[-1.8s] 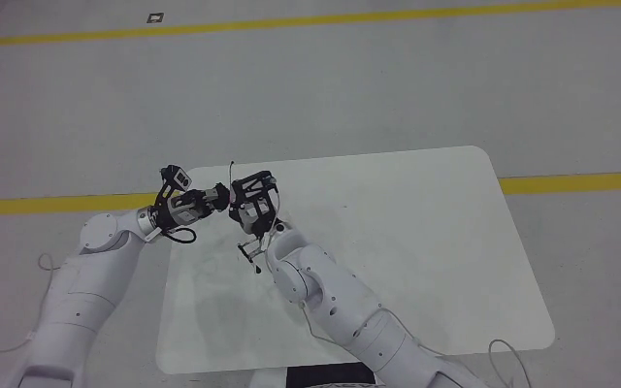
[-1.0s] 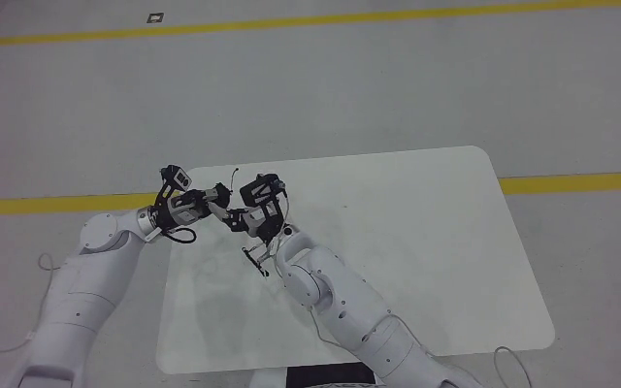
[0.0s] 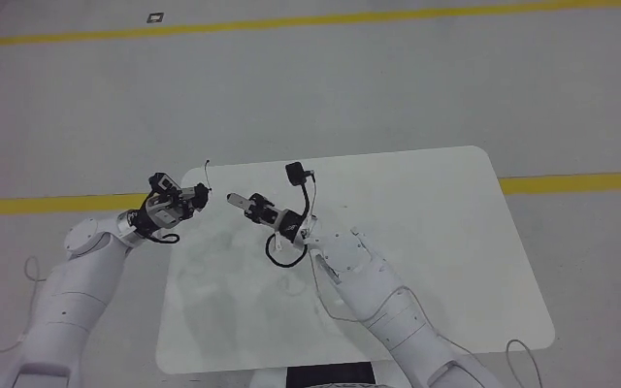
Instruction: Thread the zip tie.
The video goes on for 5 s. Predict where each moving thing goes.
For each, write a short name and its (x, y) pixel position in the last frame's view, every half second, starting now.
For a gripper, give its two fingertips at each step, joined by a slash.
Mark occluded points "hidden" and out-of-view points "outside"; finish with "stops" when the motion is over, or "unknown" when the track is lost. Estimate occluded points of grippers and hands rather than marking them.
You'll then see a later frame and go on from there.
robot's right gripper: (228, 191)/(247, 199) (245, 179)/(233, 216) (251, 174)/(232, 216) (258, 169)/(232, 213) (240, 177)/(222, 211) (228, 183)/(220, 199) (223, 183)/(218, 194) (222, 183)/(221, 185) (227, 182)/(227, 182) (230, 176)/(223, 191) (231, 173)/(220, 194)

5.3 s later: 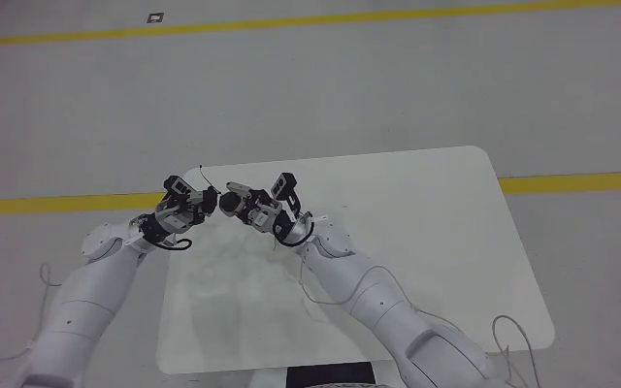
black zip tie: (210, 182) (209, 184) (212, 188) (222, 191) (231, 190) (236, 189) (238, 189) (239, 191) (240, 195) stops
robot's right gripper: (228, 175)/(220, 191) (225, 178)/(221, 186) (227, 181)/(227, 181) (236, 179)/(235, 179) (245, 177)/(245, 177) (252, 176)/(252, 176) (256, 175)/(255, 175) (259, 174)/(259, 175) (263, 174)/(263, 174) (280, 166)/(280, 167) (302, 150)/(278, 177)

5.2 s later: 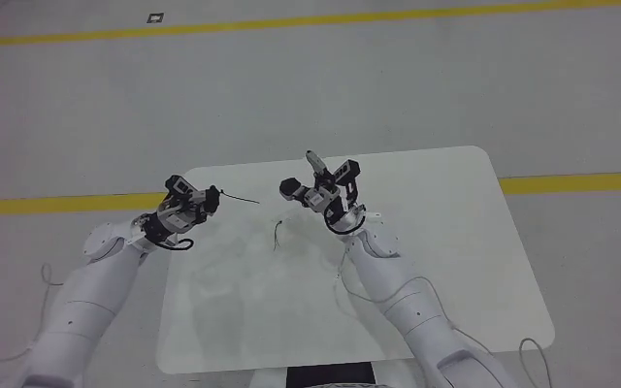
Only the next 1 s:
robot's right gripper: (312, 146)/(281, 179) (362, 130)/(323, 156) (366, 130)/(326, 156)

